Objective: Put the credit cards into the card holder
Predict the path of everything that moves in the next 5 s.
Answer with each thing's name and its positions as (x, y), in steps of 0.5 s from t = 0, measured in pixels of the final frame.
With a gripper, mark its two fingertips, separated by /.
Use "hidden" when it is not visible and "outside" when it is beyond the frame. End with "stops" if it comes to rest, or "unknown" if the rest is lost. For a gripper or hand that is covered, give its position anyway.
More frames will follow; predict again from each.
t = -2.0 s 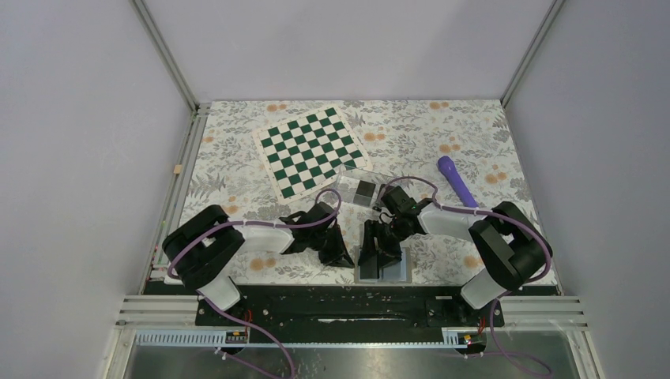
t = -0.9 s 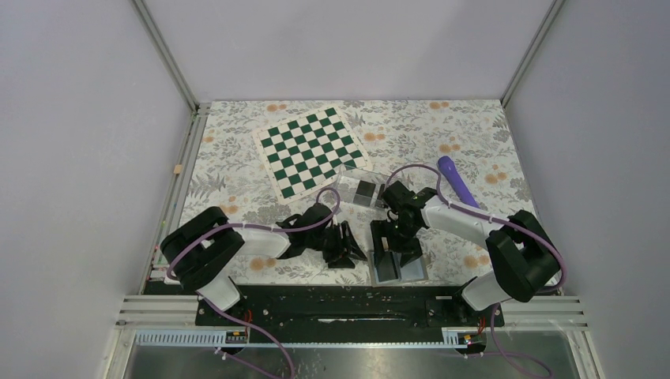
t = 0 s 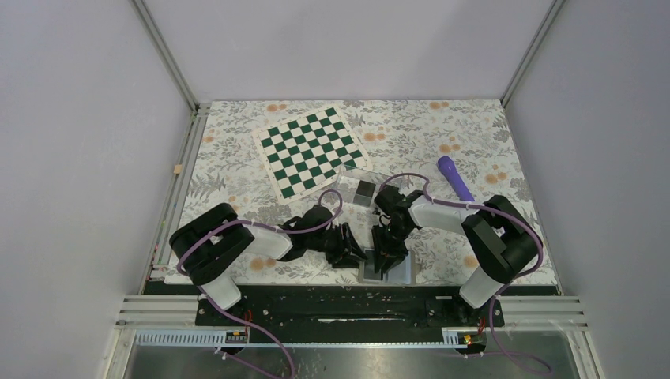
grey card holder wallet: (387, 267) (392, 274) (390, 268) (381, 263) (364, 261) (357, 260) stops
robot's left gripper: (361, 265)/(368, 260) (369, 261)/(374, 257) (365, 269)/(365, 269) (359, 265)/(359, 265) (342, 260)/(342, 260) (336, 257)/(336, 257) (340, 254)/(341, 254) (353, 262)/(366, 262) (361, 274)/(375, 271) (359, 267)/(365, 266) (354, 271)/(355, 271)
robot's right gripper: (376, 271)/(382, 271) (375, 273)/(382, 274) (372, 271)/(380, 271) (371, 262)/(386, 263) (379, 251)/(400, 248) (382, 254)/(395, 252) (379, 262)/(379, 262) (378, 264)/(378, 264) (378, 264)/(378, 264) (376, 263)/(377, 263) (370, 259)/(374, 258)

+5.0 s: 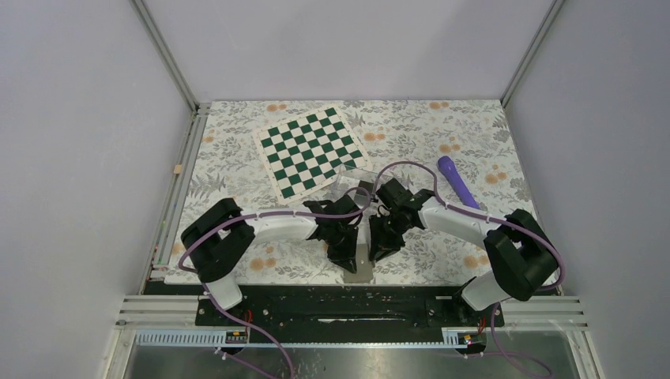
robot's left gripper: (354, 271)/(355, 271) (351, 271)/(352, 271) (348, 270)/(359, 270) (361, 263)/(373, 260) (362, 262)/(366, 261) (359, 260)/(359, 260) stops
robot's right gripper: (370, 259)/(375, 259) (361, 254)/(362, 254) (359, 253)/(359, 253) (359, 254)/(359, 254) (359, 254)/(359, 254) (359, 254)/(359, 254) (359, 254)/(359, 254) (364, 255)/(364, 255) (365, 262)/(365, 262) stops

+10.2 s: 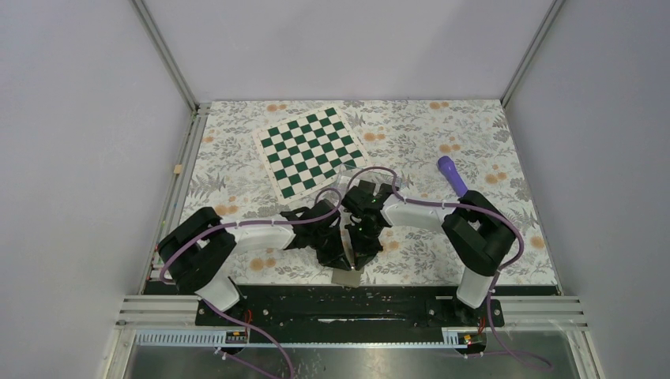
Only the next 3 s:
robot's left gripper: (350, 268)/(350, 268) (339, 257)/(360, 250) (302, 208)/(310, 193) (242, 192)/(266, 180) (222, 204)/(252, 198) (227, 183)/(256, 181) (231, 179)/(260, 178)
robot's right gripper: (357, 268)/(357, 268) (360, 251)/(363, 250) (380, 215)/(405, 220) (425, 210)/(455, 216) (447, 204)/(476, 211) (444, 183)/(472, 189) (444, 181)/(472, 187)

